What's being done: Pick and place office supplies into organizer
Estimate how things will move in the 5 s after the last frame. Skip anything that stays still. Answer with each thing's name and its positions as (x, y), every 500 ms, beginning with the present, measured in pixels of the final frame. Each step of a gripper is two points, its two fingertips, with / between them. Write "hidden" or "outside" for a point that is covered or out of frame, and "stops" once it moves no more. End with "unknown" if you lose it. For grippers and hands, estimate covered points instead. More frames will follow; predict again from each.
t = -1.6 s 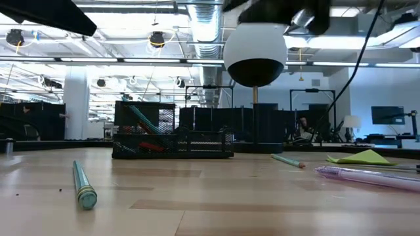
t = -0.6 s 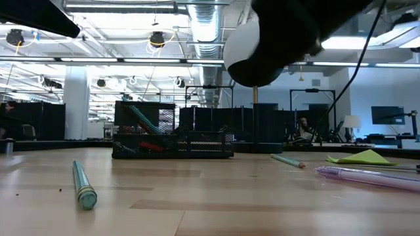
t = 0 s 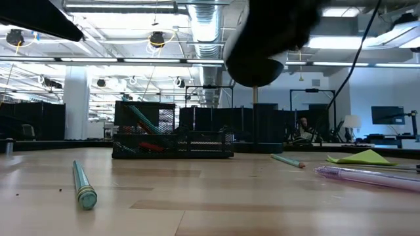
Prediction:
red and black scissors: (413, 168) (413, 168) (413, 168) (413, 168) (413, 168) (413, 168) (413, 167) (381, 152) (245, 99) (181, 42) (165, 18)
robot's left gripper: (83, 38)/(83, 37) (83, 41)/(84, 40) (80, 43)/(81, 43) (73, 41)/(73, 40) (71, 38)/(71, 37) (71, 38)/(71, 37) (69, 41)/(69, 40) (49, 29)/(49, 27) outside outside (80, 15)/(79, 16)
robot's right gripper: (227, 64)/(234, 69) (235, 73)/(245, 80) (403, 119)/(411, 117) outside outside outside outside outside (211, 85)/(213, 85) (157, 20)/(158, 21) outside

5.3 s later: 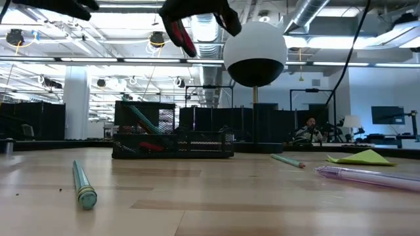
red and black scissors: (177, 30) (172, 28) (129, 28) (118, 9) (119, 4) (123, 2) (121, 11) (114, 29) (124, 36) (141, 49) (157, 63)
robot's left gripper: (99, 9)/(91, 18) outside outside outside/(119, 7) outside/(128, 6) (134, 3)/(132, 6) (134, 16)/(134, 17) (119, 37)/(121, 37) (132, 46)/(134, 45) (186, 21)/(188, 21) (179, 43)/(180, 43)
robot's right gripper: (163, 16)/(163, 16) (157, 8)/(158, 10) outside outside outside outside outside outside outside outside outside

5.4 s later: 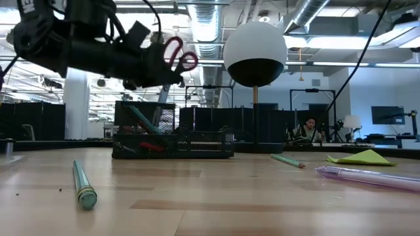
red and black scissors: (171, 75) (170, 90) (166, 96) (161, 102) (168, 106) stops
robot's left gripper: (183, 79)/(184, 79) (191, 98)/(196, 98) (192, 79)/(200, 80) (167, 23)/(178, 22) outside outside outside outside stops
robot's right gripper: outside outside outside outside (268, 36)/(279, 50) (256, 72)/(266, 82) (252, 141)/(266, 145) (248, 118)/(262, 123) (245, 113)/(259, 118) (244, 115)/(255, 125) (234, 69)/(247, 83)

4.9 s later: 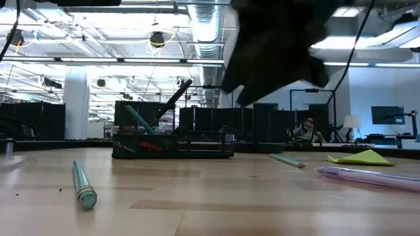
translucent purple pen: (375, 178) (375, 178) (375, 178) (374, 178) (374, 178) (369, 178) (363, 178) (334, 175) (304, 172) (258, 131) (211, 90)
robot's left gripper: outside/(121, 1) (122, 1)/outside (122, 3)/outside (119, 16)/(115, 9) (118, 20)/(114, 13) (118, 20)/(114, 12) (117, 22)/(113, 14) (116, 25)/(112, 17) (116, 26)/(115, 16) (116, 26)/(115, 15) (113, 36)/(113, 30)
robot's right gripper: (225, 89)/(238, 101) outside/(336, 25) (377, 18)/(368, 46) outside outside outside outside (380, 216)/(383, 212) (318, 174)/(321, 173) (223, 41)/(226, 42) (190, 49)/(192, 50)

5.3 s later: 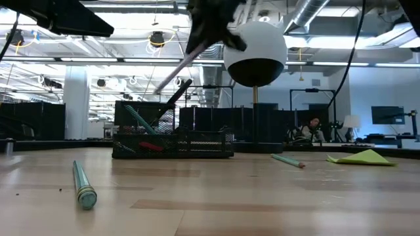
translucent purple pen: (183, 65) (279, 147) (300, 163) stops
green pencil: (288, 161) (321, 160) (331, 160) (332, 161) (332, 161) (332, 161) (332, 161) (332, 161) (330, 161) (319, 161) (308, 161)
robot's left gripper: (112, 34)/(115, 31) (112, 35)/(114, 33) (110, 44)/(110, 40) (105, 52)/(103, 42) (104, 53)/(100, 42) (105, 52)/(103, 41) (106, 52)/(104, 41) (106, 52)/(104, 41) (106, 51)/(105, 41) (106, 52)/(104, 41) (105, 56)/(104, 45)
robot's right gripper: (188, 57)/(189, 58) (183, 65)/(183, 65) (183, 42)/(185, 44) (230, 76)/(244, 84) (314, 35)/(323, 38) (287, 85)/(294, 91) (304, 131)/(311, 136) (299, 154)/(304, 159) (298, 139)/(302, 141) (303, 177)/(308, 175) (304, 177)/(309, 175)

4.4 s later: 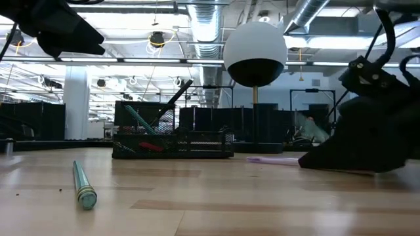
translucent purple pen: (301, 163) (301, 163) (300, 162) (284, 137) (249, 81) (213, 25) (174, 53) (172, 74) (171, 76) (171, 82) (152, 116)
green pencil: (323, 161) (309, 161) (305, 161) (301, 162) (294, 162) (287, 163) stops
robot's left gripper: (106, 51)/(105, 41) (105, 55)/(104, 45) (105, 56)/(103, 45) (105, 56)/(103, 45) (104, 54)/(102, 43) (103, 53)/(99, 45) (101, 59)/(98, 56) (98, 64)/(94, 62) stops
robot's right gripper: (300, 174)/(306, 172) (306, 177)/(311, 175) (303, 178)/(309, 177) (285, 162)/(287, 163) (210, 67)/(213, 69) (193, 35)/(195, 37) (176, 55)/(178, 56) (167, 72)/(169, 74) (168, 73)/(170, 75) (168, 78)/(171, 80) (166, 82)/(171, 86)

